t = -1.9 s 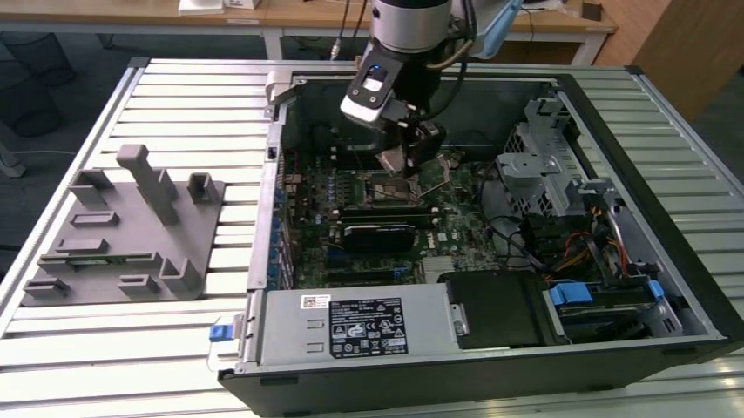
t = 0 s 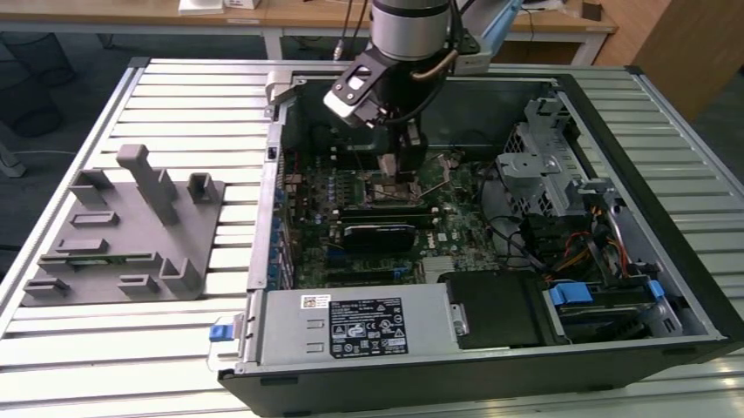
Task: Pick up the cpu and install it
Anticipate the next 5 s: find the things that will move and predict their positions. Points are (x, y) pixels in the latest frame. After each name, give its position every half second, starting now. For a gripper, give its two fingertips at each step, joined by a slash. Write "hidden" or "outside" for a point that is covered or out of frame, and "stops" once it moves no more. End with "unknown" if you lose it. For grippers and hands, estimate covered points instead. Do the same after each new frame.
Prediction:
square silver CPU: (394, 164) (394, 165) (393, 166) (393, 167) (392, 168) (392, 170) (392, 173) (392, 176) stops

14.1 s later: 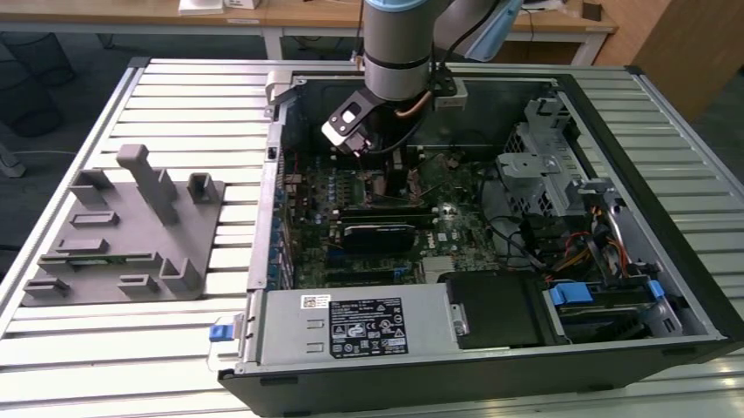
gripper: (392, 200)/(389, 176) (391, 197)/(389, 181) (391, 193)/(390, 186) (390, 189)/(390, 189) (390, 190)/(390, 189) (390, 190)/(390, 190) (390, 191)/(390, 191) (390, 191)/(390, 191) (391, 187)/(391, 187) (392, 180)/(392, 180) (393, 172)/(393, 172)

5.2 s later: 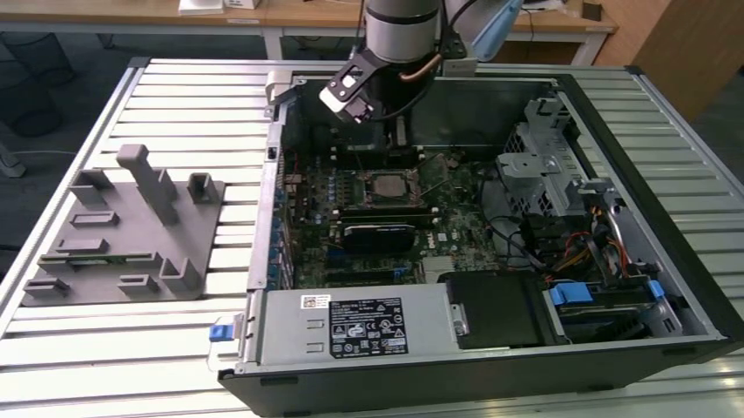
gripper: (394, 169)/(394, 168) (395, 166)/(395, 165) (397, 165)/(397, 165) (398, 165)/(398, 165) (398, 165)/(398, 165) (400, 165)/(400, 165) (402, 165)/(402, 165) (405, 165)/(405, 165) (409, 165)/(409, 165) (414, 165)/(414, 165) (421, 165)/(421, 165)

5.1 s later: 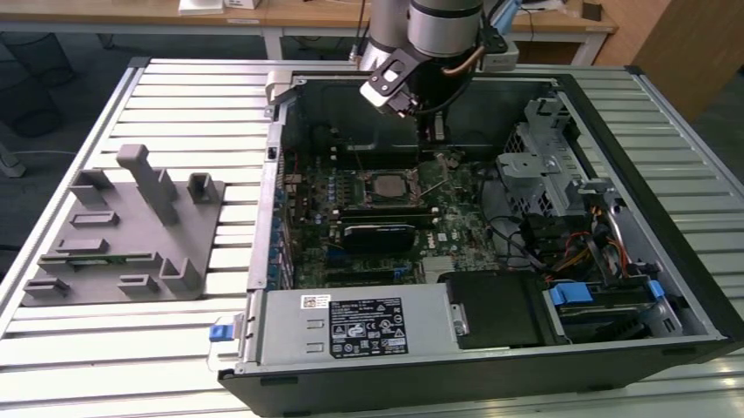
gripper: (423, 165)/(423, 165) (430, 165)/(430, 164) (437, 164)/(436, 164) (442, 164)/(442, 164) (448, 164)/(448, 164) (455, 164)/(455, 164) stops

